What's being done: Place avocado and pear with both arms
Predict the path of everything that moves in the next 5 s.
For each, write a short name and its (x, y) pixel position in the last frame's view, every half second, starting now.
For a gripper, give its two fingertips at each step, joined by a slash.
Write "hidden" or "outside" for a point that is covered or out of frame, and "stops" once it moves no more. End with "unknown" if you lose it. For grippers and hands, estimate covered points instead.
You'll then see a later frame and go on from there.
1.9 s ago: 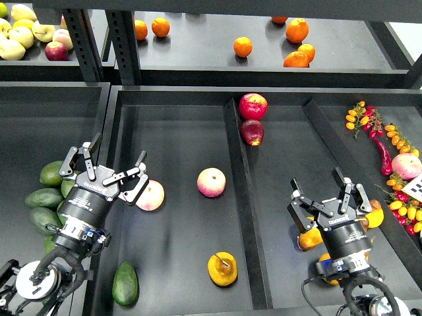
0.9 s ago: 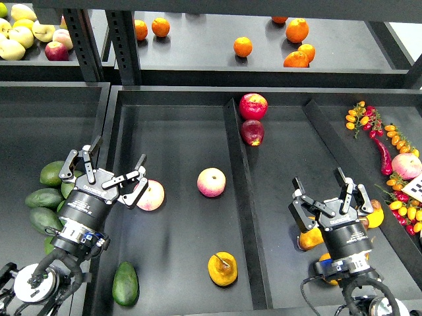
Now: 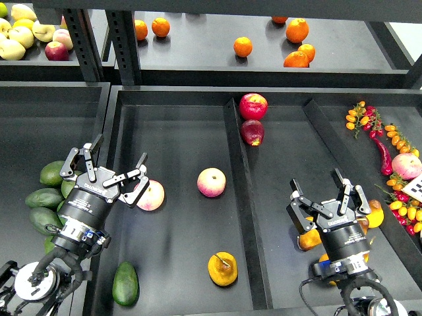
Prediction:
robot's left gripper: (111, 137)/(150, 155) (126, 113)/(162, 142) (155, 145)/(171, 186) (172, 191)/(163, 229) (170, 197)/(144, 223) (177, 232)/(142, 244) (175, 253)/(139, 260) (158, 269)/(121, 269) (155, 275)/(119, 272) (143, 280)/(107, 275) (148, 276)/(112, 271)
robot's right gripper: (328, 176)/(292, 183) (329, 177)/(293, 184) (333, 178)/(297, 184) (335, 179)/(300, 184) (355, 153)/(320, 154) (359, 144)/(324, 143) (373, 141)/(339, 138) (381, 141)/(347, 137) (390, 135)/(355, 130) (393, 127)/(357, 123) (394, 125)/(357, 121)

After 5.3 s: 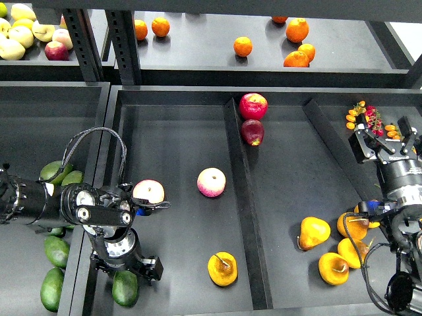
dark green avocado: (125, 284) (125, 284) (125, 284) (122, 283) (122, 282) (137, 241) (124, 166) (57, 155) (31, 185) (29, 226) (37, 237)
robot's left gripper: (145, 277)/(110, 271) (139, 276)/(105, 270) (136, 283)/(106, 279) (130, 286)/(106, 284) (125, 279)/(115, 279) (160, 224)/(150, 226) (125, 152)/(114, 156) (34, 163)/(23, 169) (25, 205)/(11, 214) (36, 227)/(19, 238) (47, 232)/(23, 247)
robot's right gripper: (394, 125)/(357, 121) (392, 123)/(356, 119) (392, 123)/(355, 119) (393, 123)/(356, 119) (393, 124)/(357, 119) (392, 126)/(356, 122) (390, 128)/(353, 124) stops

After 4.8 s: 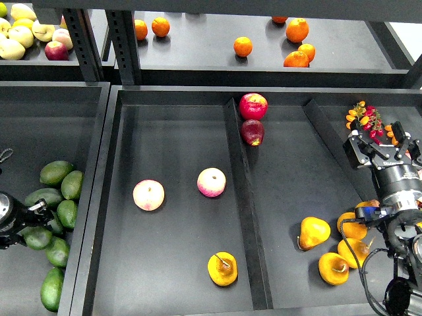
robot's left gripper: (45, 233)/(25, 246) (48, 229)/(20, 247) (50, 216)/(17, 239) (28, 178)/outside (42, 120)/(36, 157) (44, 124)/(62, 159) (78, 94)/(113, 121) (69, 90)/(111, 115) (68, 105)/(109, 130) (73, 110)/(117, 129) (82, 124)/(124, 144)
robot's right gripper: (388, 130)/(352, 127) (388, 132)/(352, 129) (388, 134)/(351, 131) (382, 137)/(346, 135) (365, 152)/(329, 152) (329, 156)/(295, 161) (307, 169)/(275, 184) (289, 204)/(270, 239) (295, 228)/(294, 269) (267, 251)/(268, 291) (264, 257)/(262, 296)

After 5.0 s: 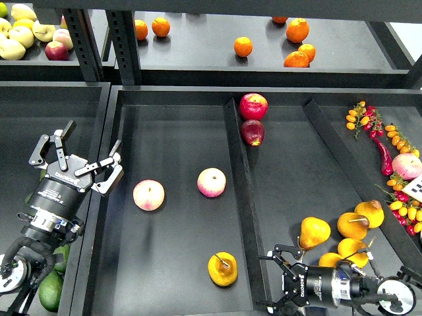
yellow pear: (222, 269) (222, 269) (222, 269) (222, 269) (222, 269) (222, 269) (222, 269) (221, 265) (219, 255) (251, 206) (294, 211)
robot's left gripper: (82, 124)/(124, 144) (83, 134)/(124, 153) (83, 135)/(123, 154) (83, 135)/(124, 154) (83, 136)/(123, 154) (82, 136)/(123, 155) (83, 137)/(123, 156) (82, 138)/(123, 156) (82, 138)/(123, 156) (83, 139)/(123, 157) (85, 141)/(125, 159)
robot's right gripper: (261, 256)/(260, 296) (254, 263)/(251, 301) (249, 256)/(244, 293) (245, 253)/(239, 288) (243, 253)/(237, 284) (237, 253)/(231, 282) (231, 256)/(227, 275) (228, 259)/(225, 268) (225, 247)/(223, 253) (254, 191)/(251, 197) (323, 198)/(319, 203)

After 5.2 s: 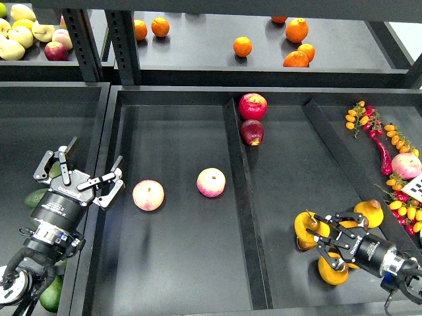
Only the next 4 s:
yellow pear: (308, 227) (297, 242) (287, 257) stops
robot's left gripper: (85, 141)/(125, 160) (86, 141)/(125, 159) (85, 141)/(125, 159) (85, 141)/(125, 159) (84, 134)/(124, 152) (88, 127)/(128, 147) (86, 141)/(124, 158) (93, 158)/(130, 176) (98, 128)/(138, 148)
robot's right gripper: (319, 218)/(315, 224) (299, 242)/(295, 249) (303, 243)/(292, 265) (322, 214)/(306, 244) (344, 117)/(314, 142) (303, 114)/(271, 127) (312, 151)/(278, 161) (295, 190)/(261, 204) (310, 154)/(274, 164)

